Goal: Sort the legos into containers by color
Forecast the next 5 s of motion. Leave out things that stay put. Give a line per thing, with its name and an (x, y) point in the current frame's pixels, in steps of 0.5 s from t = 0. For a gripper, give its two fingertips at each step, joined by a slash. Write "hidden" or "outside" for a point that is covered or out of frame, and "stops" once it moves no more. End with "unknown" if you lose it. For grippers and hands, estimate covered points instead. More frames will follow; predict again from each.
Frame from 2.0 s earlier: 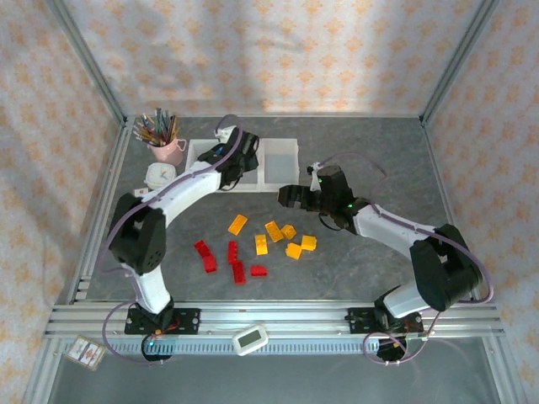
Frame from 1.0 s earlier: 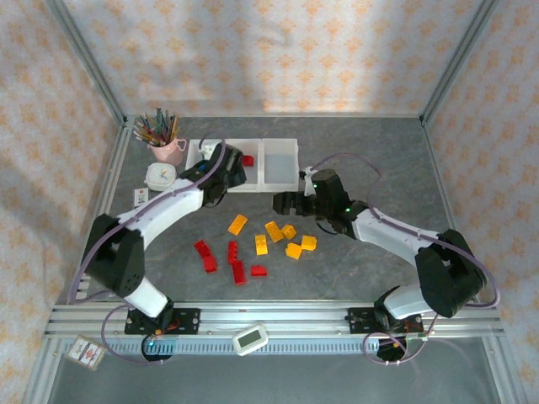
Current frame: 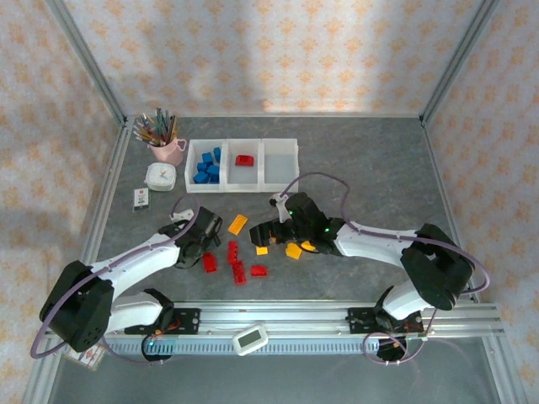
robot's left gripper: (188, 248)/(209, 238) (197, 247)/(209, 241) (199, 234)/(208, 230) (216, 173)/(225, 170) (230, 161)/(244, 159) (221, 165)/(238, 162) (194, 220)/(213, 215) (191, 260)/(210, 253) (202, 263)/(216, 259) (208, 249)/(217, 246) (229, 184)/(238, 182)
robot's right gripper: (252, 233)/(273, 224) (252, 234)/(274, 225) (257, 225)/(279, 219) (279, 193)/(302, 195) (283, 189)/(307, 192) (281, 194)/(304, 195) (265, 224)/(288, 217) (258, 243)/(280, 234) (257, 240)/(278, 232) (260, 233)/(281, 227) (283, 196)/(306, 197)

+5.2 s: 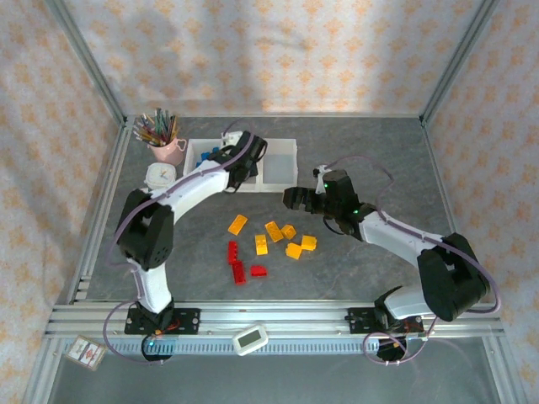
long red lego brick: (232, 252) (232, 252) (232, 252) (232, 252) (232, 252) (232, 252) hidden hidden (241, 169) stops
robot's left gripper: (233, 166)/(242, 164) (230, 162)/(244, 160) (219, 177)/(237, 175) (219, 238)/(237, 236) (226, 249)/(240, 246) (229, 249)/(235, 248) (228, 192)/(234, 190) (230, 153)/(235, 152) (231, 154)/(245, 151) (218, 177)/(236, 174) (215, 242)/(234, 238)
robot's right gripper: (286, 195)/(310, 197) (286, 191)/(310, 193) (285, 199)/(309, 200) (274, 233)/(297, 228) (274, 233)/(297, 230) (273, 231)/(296, 228) (274, 206)/(298, 206) (287, 194)/(310, 197) (287, 190)/(311, 193) (280, 202)/(304, 201) (271, 238)/(294, 231)

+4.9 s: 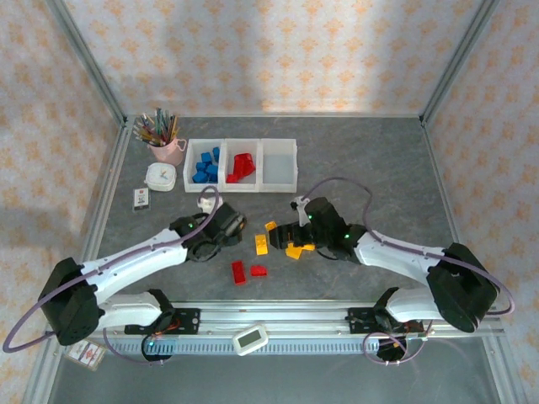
long red lego brick: (238, 272) (238, 272) (238, 272) (234, 258) (233, 202) (238, 191) (244, 181) (247, 174) stops
robot's left gripper: (214, 232)/(233, 229) (225, 261)/(245, 257) (231, 266)/(243, 263) (229, 258)/(237, 256) (222, 185)/(230, 182) (231, 157)/(240, 155) (224, 155)/(240, 151) (228, 201)/(246, 197) (237, 260)/(259, 258) (246, 269)/(267, 267) (247, 269)/(261, 268)
robot's right gripper: (271, 234)/(294, 227) (272, 238)/(295, 232) (273, 238)/(296, 232) (274, 235)/(297, 230) (280, 202)/(304, 201) (284, 198)/(308, 200) (281, 194)/(305, 195) (281, 212)/(305, 211) (288, 234)/(311, 234) stops

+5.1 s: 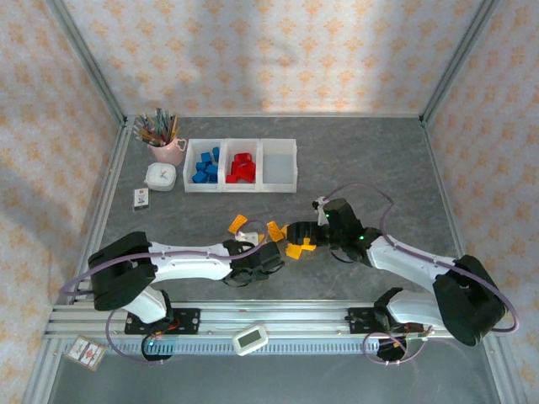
long yellow lego brick: (274, 231) (274, 231) (274, 231) (274, 231) (274, 231) (274, 231) (274, 231) (274, 231) (273, 209) (272, 180) (272, 161)
robot's left gripper: (248, 269)/(261, 267) (245, 211)/(258, 208) (237, 165)/(249, 162) (231, 159)/(250, 154) (222, 163)/(248, 156) (218, 214)/(248, 207) (210, 228)/(237, 218) (207, 229)/(234, 218) (207, 230)/(234, 218) (204, 213)/(231, 200) (201, 199)/(227, 185)
robot's right gripper: (289, 232)/(312, 231) (286, 213)/(309, 212) (287, 196)/(311, 198) (287, 191)/(312, 193) (288, 197)/(315, 197) (274, 217)/(300, 210) (263, 228)/(283, 219) (265, 226)/(277, 221) (268, 225)/(274, 222) (264, 176)/(270, 175) (271, 147)/(277, 147)

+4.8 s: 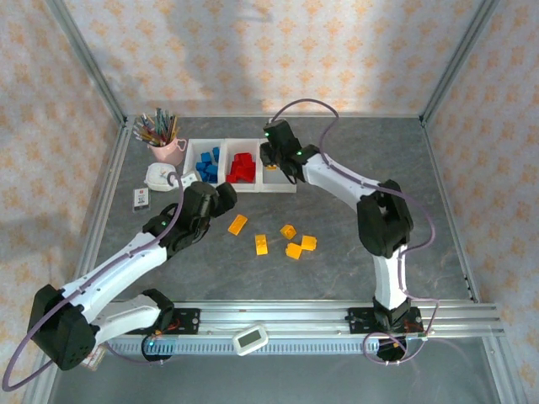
small yellow lego brick: (288, 231) (288, 231) (288, 231) (288, 231) hidden hidden hidden hidden hidden (280, 167) (280, 167)
robot's left gripper: (201, 203)/(227, 189) (203, 197)/(229, 183) (206, 194)/(231, 180) (215, 213)/(241, 203) (218, 231)/(244, 219) (217, 230)/(242, 218) (216, 230)/(241, 218) (216, 210)/(242, 198) (212, 201)/(239, 190) (213, 199)/(240, 188) (226, 215)/(253, 207)
robot's right gripper: (266, 151)/(273, 150) (268, 145)/(278, 144) (275, 152)/(292, 151) (286, 203)/(306, 200) (284, 231)/(304, 225) (281, 237)/(297, 231) (282, 231)/(290, 228) (274, 177)/(283, 175) (271, 159)/(283, 158) (277, 165)/(294, 164) (294, 203)/(316, 202)

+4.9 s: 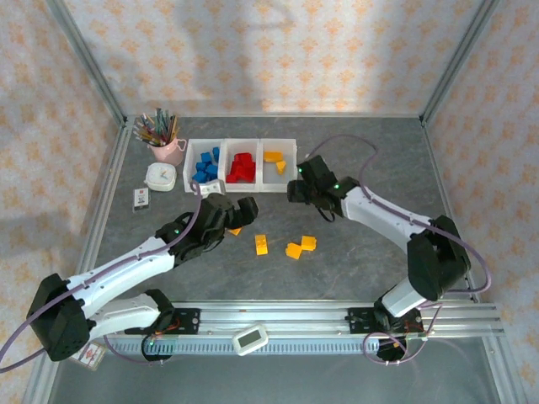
yellow lego brick: (308, 243) (308, 243) (308, 243) (308, 243) hidden hidden (285, 175) stops
robot's left gripper: (223, 210)/(251, 202) (227, 226)/(253, 217) (227, 228)/(253, 219) (227, 228)/(253, 219) (219, 210)/(245, 199) (204, 201)/(231, 188) (204, 201)/(231, 189) (210, 205)/(236, 194) (223, 225)/(248, 215) (218, 228)/(243, 216) (217, 229)/(241, 216)
robot's right gripper: (294, 191)/(315, 190) (301, 231)/(324, 232) (303, 237)/(321, 239) (307, 238)/(318, 239) (288, 192)/(300, 192) (275, 166)/(286, 166) (273, 155)/(289, 155) (282, 173)/(302, 172) (294, 231)/(316, 227) (284, 254)/(308, 246) (290, 245)/(307, 240)

